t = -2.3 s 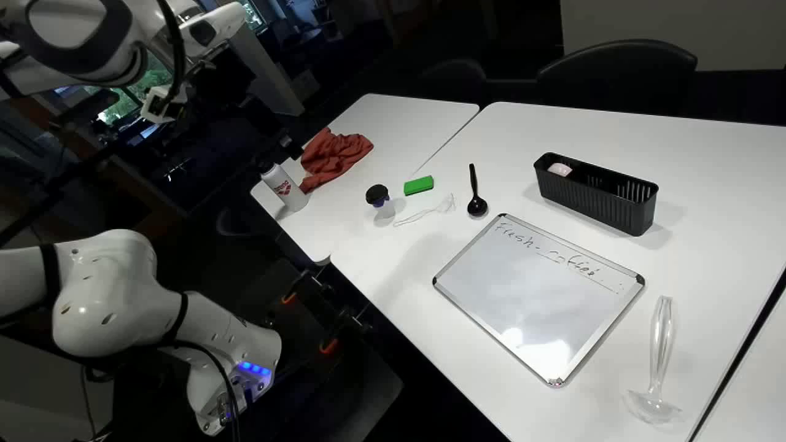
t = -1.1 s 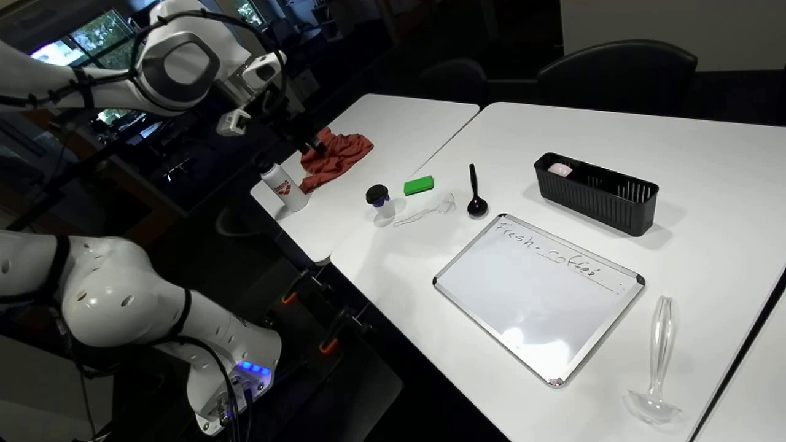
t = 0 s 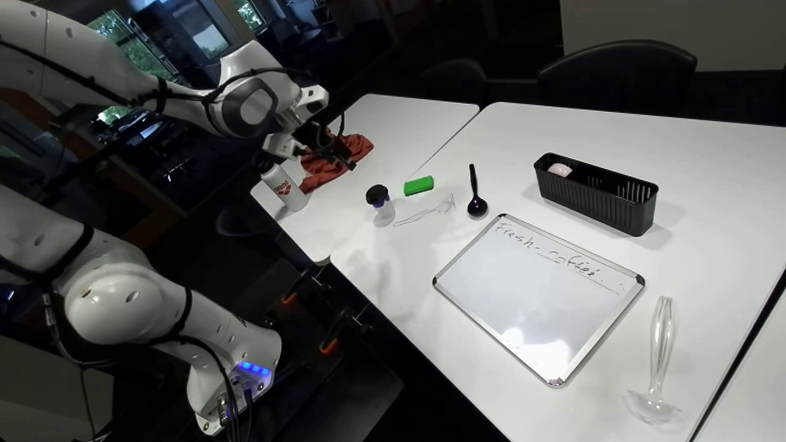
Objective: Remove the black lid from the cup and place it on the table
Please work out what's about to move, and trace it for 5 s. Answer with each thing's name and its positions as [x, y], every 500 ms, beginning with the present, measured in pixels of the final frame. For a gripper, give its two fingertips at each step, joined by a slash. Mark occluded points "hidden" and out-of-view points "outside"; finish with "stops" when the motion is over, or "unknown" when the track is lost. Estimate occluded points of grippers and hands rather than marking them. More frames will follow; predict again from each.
black cup lid: [377, 194] [377, 194] [377, 194] [377, 194] [377, 194] [377, 194] [377, 194] [377, 193] [374, 189] [372, 184] [370, 177]
gripper: [354, 167]/[335, 162] [369, 184]/[351, 177] [373, 187]/[357, 180] [378, 188]/[363, 181] [382, 191]/[367, 185] [383, 193]/[368, 187] [384, 195]/[369, 189] [382, 195]/[370, 190] [380, 192]/[367, 188] [378, 186]/[368, 183] [378, 179]/[367, 176]

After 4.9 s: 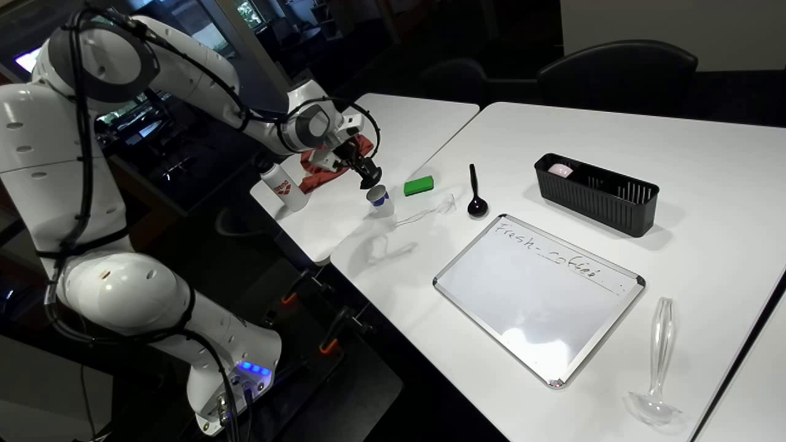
black cup lid: [371, 178] [366, 173] [368, 195] [377, 216] [386, 237] [402, 247] [414, 253] stops
gripper: [378, 181]/[367, 177] [373, 176]/[363, 172] [375, 199]/[368, 189] [385, 229]/[380, 213] [390, 246]/[387, 230] [404, 256]/[400, 239] [417, 261]/[412, 245] [423, 263]/[417, 248] [417, 240]/[406, 222] [400, 209]/[388, 192] [398, 194]/[386, 177]

